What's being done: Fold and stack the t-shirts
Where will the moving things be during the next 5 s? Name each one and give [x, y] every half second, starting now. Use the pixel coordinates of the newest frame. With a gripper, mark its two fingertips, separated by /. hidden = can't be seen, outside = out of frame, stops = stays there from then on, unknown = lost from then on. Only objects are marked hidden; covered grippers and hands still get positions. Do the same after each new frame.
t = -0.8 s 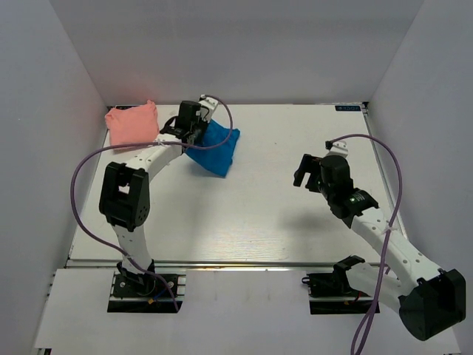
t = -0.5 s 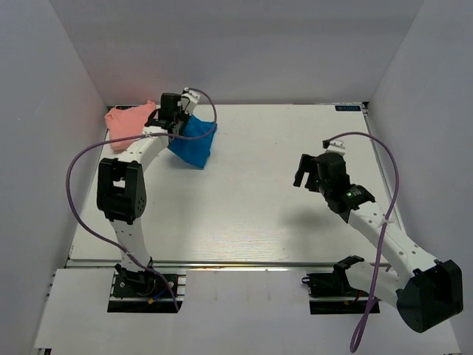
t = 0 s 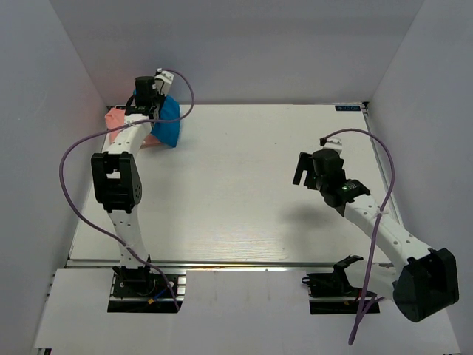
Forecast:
blue folded t-shirt: [160, 120] [148, 117] [141, 119] [139, 122] [137, 123] [136, 123] [133, 123] [128, 124] stops
robot's left gripper: [150, 106]/[150, 106] [129, 105]/[129, 105] [116, 115]/[116, 115] [87, 117]/[109, 113] [92, 130]/[112, 120] [110, 107]/[129, 99] [109, 131]/[123, 118] [107, 131]/[120, 117] [109, 137]/[123, 123] [114, 113]/[134, 103] [198, 171]/[220, 173]
robot's right gripper: [297, 174]/[321, 178] [292, 175]/[315, 178] [286, 173]/[308, 175] [282, 171]/[304, 173] [280, 172]/[301, 173] [277, 175]/[298, 177] [274, 177]/[295, 178] [273, 175]/[294, 176] [271, 173]/[292, 173] [274, 174]/[295, 173] [278, 186]/[298, 187]

